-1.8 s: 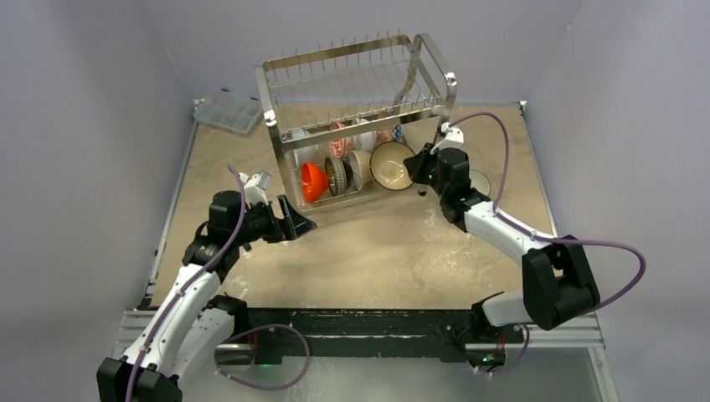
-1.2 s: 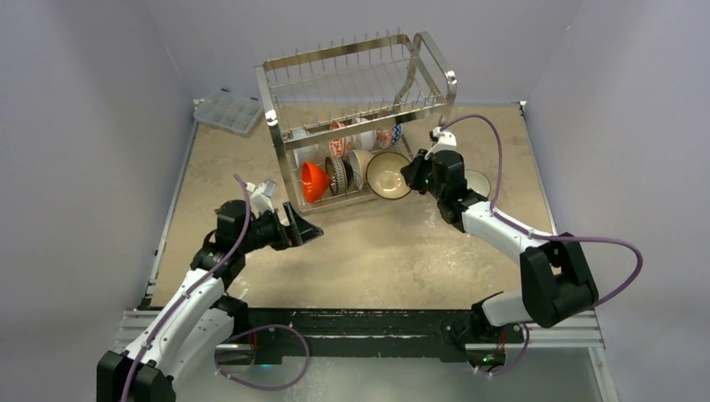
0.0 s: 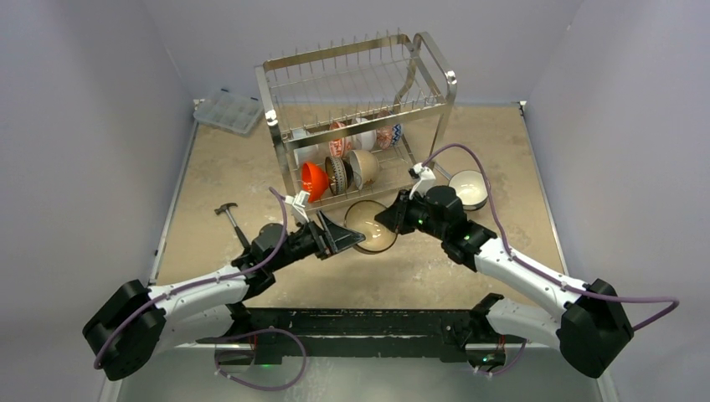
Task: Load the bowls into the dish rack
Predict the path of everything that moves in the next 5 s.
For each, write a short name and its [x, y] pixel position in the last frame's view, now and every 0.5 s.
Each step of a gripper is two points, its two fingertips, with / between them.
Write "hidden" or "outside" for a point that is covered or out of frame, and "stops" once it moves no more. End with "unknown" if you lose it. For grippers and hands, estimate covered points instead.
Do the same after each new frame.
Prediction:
brown ceramic bowl with beige interior: [369, 227] [369, 228] [368, 228] [372, 228] [380, 201] [386, 163] [367, 113] [354, 87] [341, 61] [325, 51] [319, 57]
robot's left gripper: [354, 241]/[363, 236] [365, 238]/[374, 232] [368, 235]/[375, 229] [366, 234]/[377, 230] [370, 208]/[384, 206] [380, 171]/[393, 166] [367, 126]/[374, 112] [361, 84]/[366, 68] [336, 62]/[346, 46] [311, 66]/[330, 58] [319, 63]/[343, 66]
robot's right gripper: [376, 216]/[379, 215] [374, 218]/[377, 217] [374, 216]/[377, 215] [372, 196]/[390, 191] [389, 168]/[412, 163] [414, 149]/[440, 146] [425, 144]/[452, 143] [424, 144]/[452, 143] [419, 146]/[448, 144] [416, 150]/[445, 149] [413, 152]/[441, 151]

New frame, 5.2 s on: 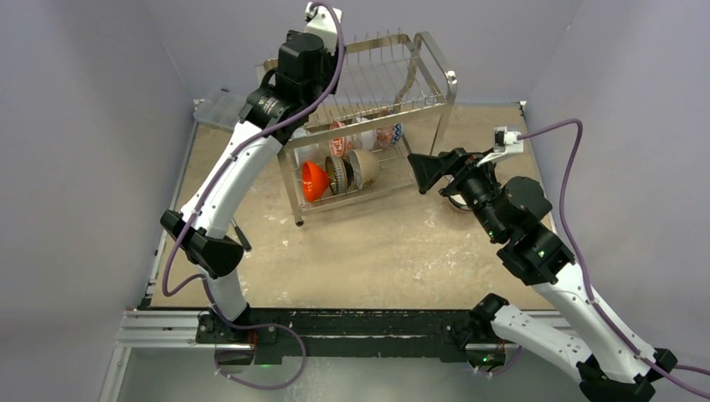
brown ceramic bowl with beige interior: [319, 62] hidden hidden hidden [319, 83] [313, 84] [308, 86] [303, 85] [301, 84] [313, 83] [327, 81]
robot's left gripper: [304, 59]/[329, 66] [295, 56]/[318, 67] [284, 64]/[288, 67] [293, 66]/[297, 69] [306, 75]/[315, 82] [318, 77]/[342, 90] [299, 59]/[340, 72] [273, 69]/[308, 65] [267, 70]/[296, 61] [266, 70]/[296, 62] [287, 64]/[312, 57]
robot's right gripper: [411, 153]/[439, 151] [409, 155]/[437, 153] [408, 156]/[436, 154] [407, 157]/[435, 155] [405, 158]/[433, 155] [404, 159]/[431, 156] [379, 141]/[410, 133] [339, 99]/[368, 82] [306, 84]/[317, 74] [331, 85]/[337, 83] [332, 90]/[333, 90]

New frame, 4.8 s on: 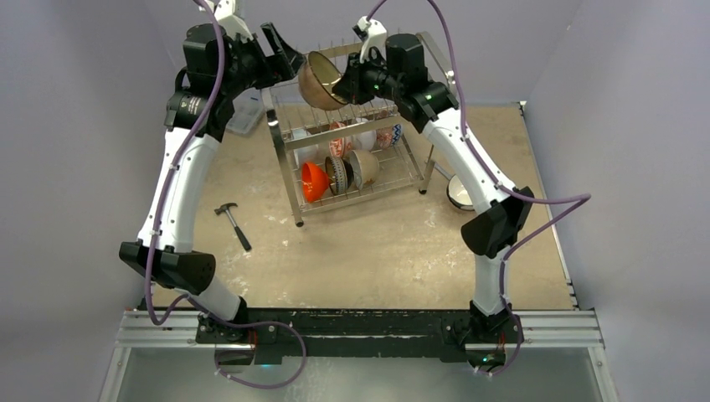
brown ceramic bowl with beige interior: [323, 81] [333, 82] [335, 82] [330, 81] [324, 80] [316, 83] [308, 88] [306, 89] [304, 87] [307, 84] [310, 85]
robot's left gripper: [278, 65]/[306, 58] [311, 77]/[337, 71] [325, 95]/[341, 89] [321, 93]/[338, 88] [299, 86]/[319, 85] [297, 72]/[318, 77] [295, 47]/[297, 48] [281, 70]/[304, 77] [254, 113]/[294, 115] [244, 122]/[285, 120] [243, 120]/[284, 117]
robot's right gripper: [332, 89]/[334, 89] [329, 90]/[330, 90] [330, 88]/[331, 88] [336, 86]/[340, 84] [344, 89]/[354, 84] [341, 94]/[353, 90] [343, 95]/[356, 89] [331, 89]/[349, 74] [297, 109]/[310, 86] [295, 102]/[301, 94] [297, 98]/[297, 97]

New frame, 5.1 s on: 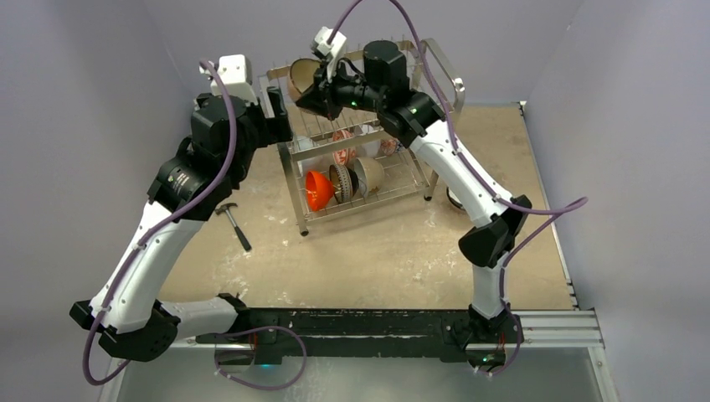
brown ceramic bowl with beige interior: [311, 86] [323, 90] [317, 98] [319, 99] [324, 93] [333, 90] [341, 88] [342, 88] [333, 93] [324, 98] [326, 97]
robot's left gripper: [242, 114]/[285, 110] [262, 88]/[304, 86] [262, 67]/[301, 67] [274, 67]/[311, 69] [288, 69]/[319, 70] [302, 62]/[327, 61] [319, 58]/[342, 58] [310, 61]/[333, 60] [292, 64]/[315, 64] [289, 72]/[323, 70] [295, 98]/[320, 76]
robot's right gripper: [299, 98]/[299, 98] [317, 88]/[317, 87] [310, 94]/[310, 94] [316, 88]/[316, 88] [325, 80]/[325, 81] [335, 80]/[335, 80] [345, 80]/[345, 80] [344, 81]/[344, 81] [331, 87]/[331, 87] [321, 95]/[321, 95] [321, 96]/[321, 96]

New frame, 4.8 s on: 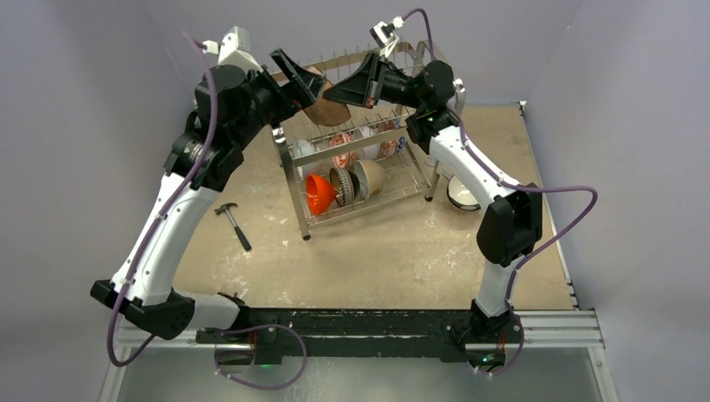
brown ceramic bowl with beige interior: [325, 98] [328, 96] [332, 95] [337, 93] [338, 93] [335, 92] [332, 89] [322, 85] [305, 89] [294, 95] [291, 104]
robot's left gripper: [295, 93]/[324, 78] [304, 93]/[325, 65] [308, 95]/[327, 64] [315, 94]/[335, 64] [318, 96]/[341, 68] [326, 98]/[343, 80] [321, 98]/[340, 80] [301, 88]/[324, 75] [288, 79]/[318, 75] [277, 81]/[305, 82] [282, 88]/[288, 91]
robot's right gripper: [321, 96]/[321, 96] [321, 94]/[321, 94] [323, 93]/[323, 93] [327, 93]/[328, 92] [329, 93]/[329, 92] [323, 101]/[324, 100] [327, 103]/[336, 93] [353, 97]/[368, 77] [359, 119]/[377, 107] [364, 117]/[384, 106] [368, 117]/[388, 106]

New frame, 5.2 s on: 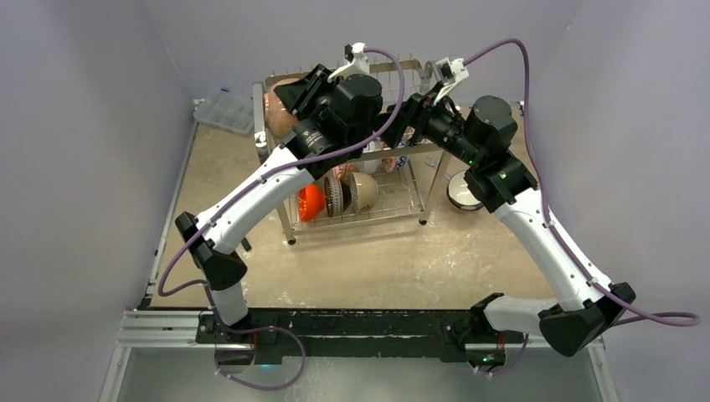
brown ceramic bowl with beige interior: [291, 107] [292, 105] hidden [347, 118] [358, 116] [363, 114] [363, 114] [363, 111] [364, 103] stops
two-tier metal dish rack: [354, 150] [360, 149] [372, 147] [379, 147] [379, 147] [379, 147] [379, 147] [380, 143] [380, 133] stops
robot's left gripper: [283, 88]/[289, 91] [289, 87]/[302, 91] [302, 84]/[327, 87] [361, 87]/[389, 89] [347, 85]/[382, 84] [248, 114]/[292, 109] [263, 185]/[300, 188] [306, 216]/[331, 227] [315, 220]/[340, 229] stops
robot's right gripper: [368, 117]/[388, 106] [368, 119]/[389, 109] [369, 119]/[390, 109] [369, 121]/[389, 110] [368, 117]/[389, 106] [407, 92]/[435, 85] [460, 118]/[497, 121] [423, 149]/[447, 148] [410, 142]/[435, 138] [419, 197]/[447, 201] [463, 194]/[482, 216]

